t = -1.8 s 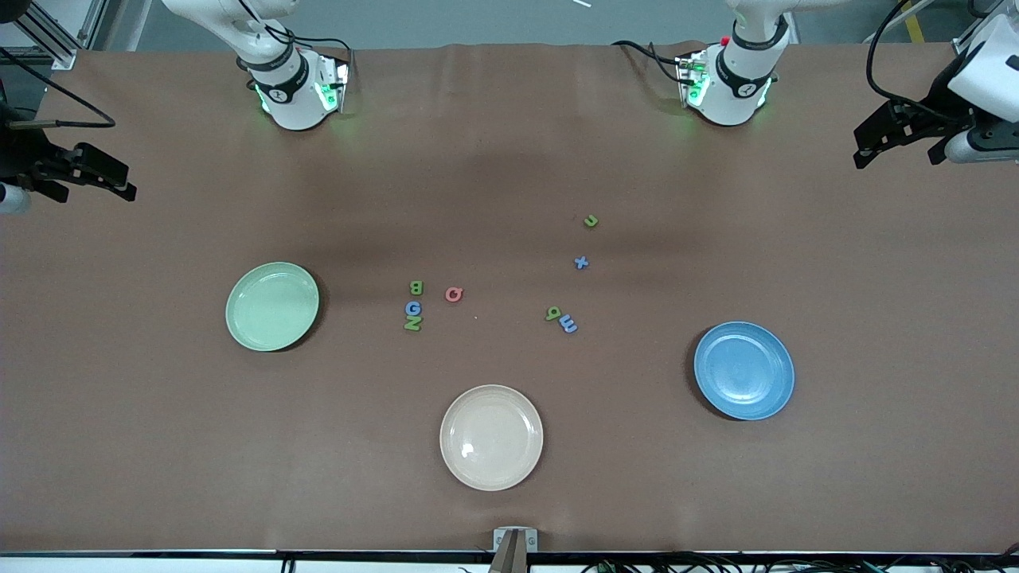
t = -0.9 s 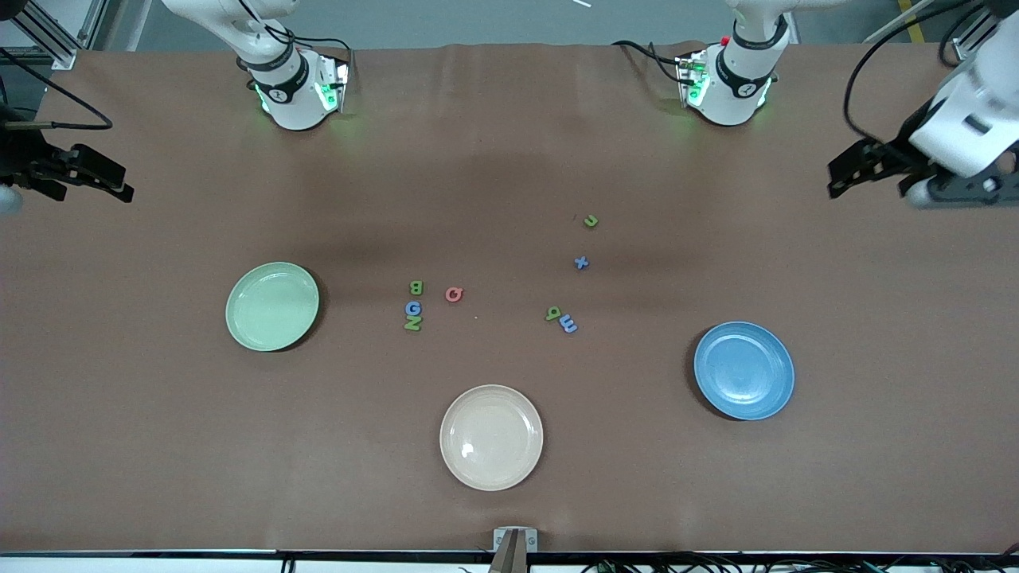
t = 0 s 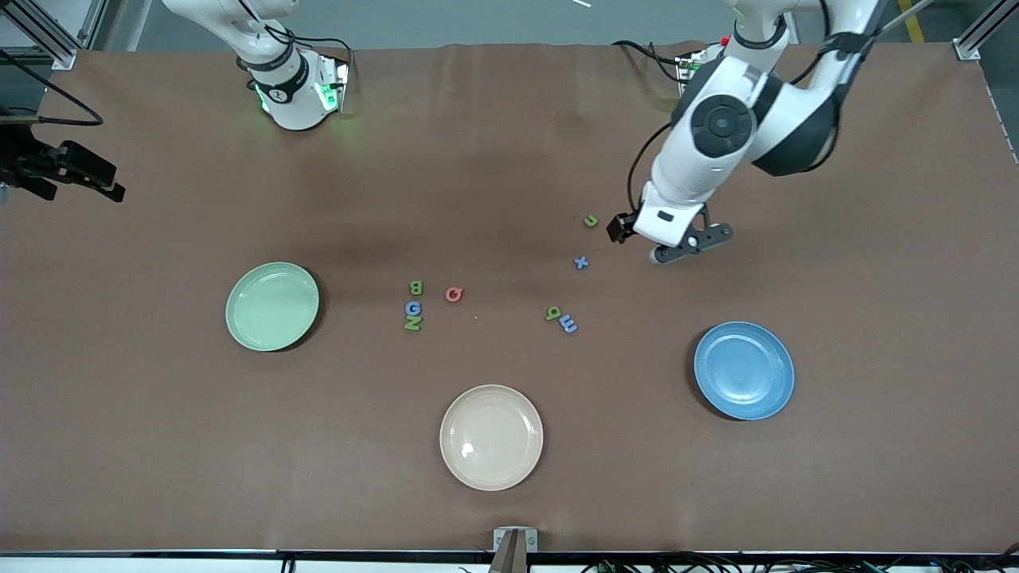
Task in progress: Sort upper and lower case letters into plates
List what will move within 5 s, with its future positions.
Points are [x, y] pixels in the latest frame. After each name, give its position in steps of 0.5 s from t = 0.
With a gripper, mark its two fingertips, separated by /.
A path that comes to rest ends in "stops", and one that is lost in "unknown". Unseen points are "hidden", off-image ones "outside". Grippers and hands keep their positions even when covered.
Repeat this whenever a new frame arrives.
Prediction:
green letter u: [591, 221] [591, 221] hidden hidden hidden hidden hidden hidden hidden [753, 350] hidden
robot's left gripper: [622, 241]/[666, 225] [602, 236]/[634, 217] [586, 229]/[609, 212] [581, 224]/[603, 208] [579, 224]/[598, 209] [581, 226]/[598, 213] [586, 232]/[593, 226] [591, 258]/[598, 251] [661, 302]/[670, 294] [758, 348]/[766, 341] [733, 367]/[753, 352]
robot's right gripper: [60, 196]/[123, 197] [66, 213]/[127, 214] [142, 290]/[196, 290] [251, 329]/[297, 333] [337, 349]/[379, 356] [379, 339]/[417, 344] [399, 329]/[427, 333] [406, 327]/[424, 329] [393, 329]/[408, 331] [308, 322]/[324, 322] [270, 307]/[286, 306]

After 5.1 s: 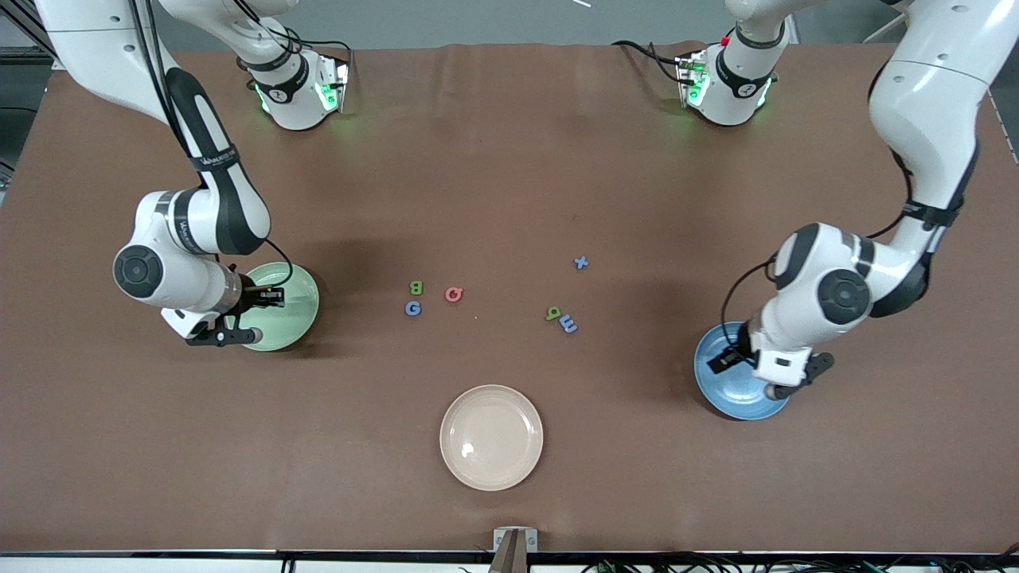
robot's left gripper: [711, 365]/[738, 347] [625, 328]/[656, 303] [578, 288]/[606, 268] [573, 276]/[597, 261] [575, 271]/[592, 261] [578, 270]/[587, 264] [632, 321]/[641, 314] [719, 352]/[729, 345] [745, 356]/[755, 349] [756, 365]/[767, 359] [736, 379]/[766, 360]
robot's right gripper: [266, 304]/[281, 303] [263, 296]/[278, 296] [257, 296]/[294, 295] [328, 298]/[368, 303] [376, 301]/[413, 308] [396, 307]/[428, 313] [411, 310]/[426, 313] [381, 310]/[395, 312] [291, 302]/[308, 303] [273, 299]/[288, 299] [280, 299]/[295, 300]

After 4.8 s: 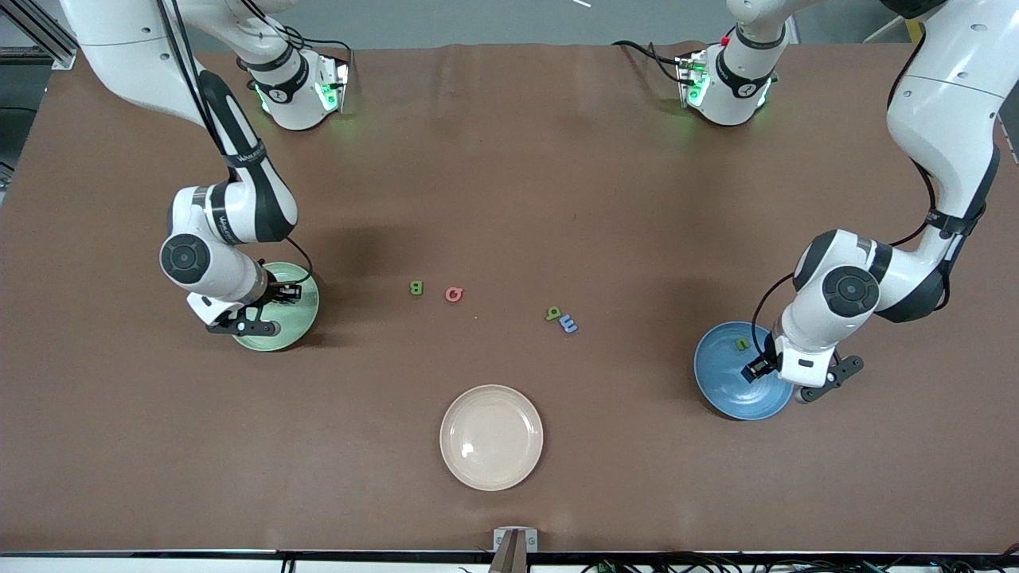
green letter B: [416, 288] [416, 288] [416, 288] hidden hidden hidden hidden hidden hidden hidden [261, 320]
blue letter m: [568, 323] [568, 323] hidden hidden hidden hidden hidden hidden hidden hidden [740, 376]
robot's left gripper: [752, 377]/[775, 362] [639, 363]/[673, 340] [569, 335]/[595, 316] [564, 328]/[582, 315] [558, 329]/[575, 317] [562, 327]/[571, 320] [602, 356]/[611, 347] [706, 384]/[716, 375] [741, 378]/[755, 366] [671, 373]/[704, 346] [552, 317]/[585, 296]
robot's right gripper: [277, 299]/[293, 299] [281, 299]/[302, 300] [311, 296]/[352, 302] [383, 288]/[423, 295] [398, 283]/[434, 287] [410, 285]/[437, 286] [412, 289]/[430, 289] [397, 294]/[409, 295] [282, 319]/[294, 317] [247, 323]/[259, 320] [253, 321]/[271, 317]

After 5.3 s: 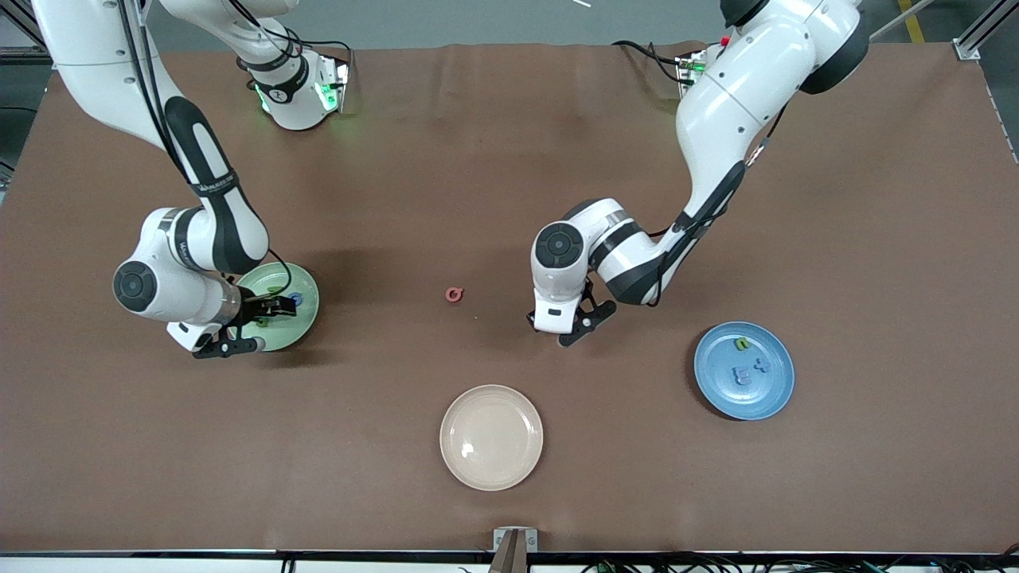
robot's left gripper: [545, 325]/[573, 304] [545, 325]/[568, 307] [546, 323]/[563, 308] [554, 322]/[565, 312] [578, 343]/[590, 332] [684, 363]/[698, 351] [727, 361]/[746, 345] [722, 355]/[759, 326] [768, 348]/[813, 319] [792, 313]/[842, 284] [804, 298]/[862, 277]
robot's right gripper: [260, 317]/[293, 312] [336, 309]/[375, 312] [393, 293]/[427, 310] [425, 277]/[456, 299] [438, 283]/[465, 301] [449, 292]/[461, 300] [426, 300]/[439, 308] [327, 326]/[342, 330] [273, 331]/[289, 334] [276, 318]/[292, 321] [272, 317]/[293, 320]

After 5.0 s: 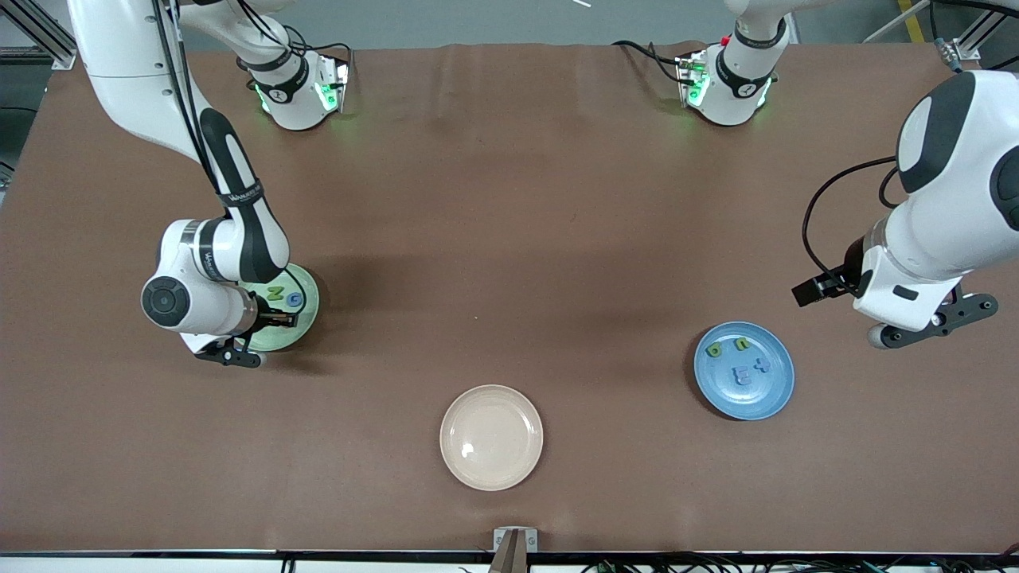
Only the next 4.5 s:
robot's left gripper: [804, 298]/[861, 277] [839, 262]/[906, 251] [874, 196]/[943, 186] [887, 183]/[955, 175] [864, 189]/[931, 184] [857, 193]/[925, 188] stops
robot's right gripper: [272, 317]/[293, 320] [258, 319]/[298, 325] [217, 329]/[262, 331] [133, 310]/[186, 314] [98, 307]/[153, 311] [89, 309]/[146, 313] [77, 282]/[134, 285] [75, 243]/[134, 244] [70, 219]/[129, 219] [62, 205]/[124, 204]

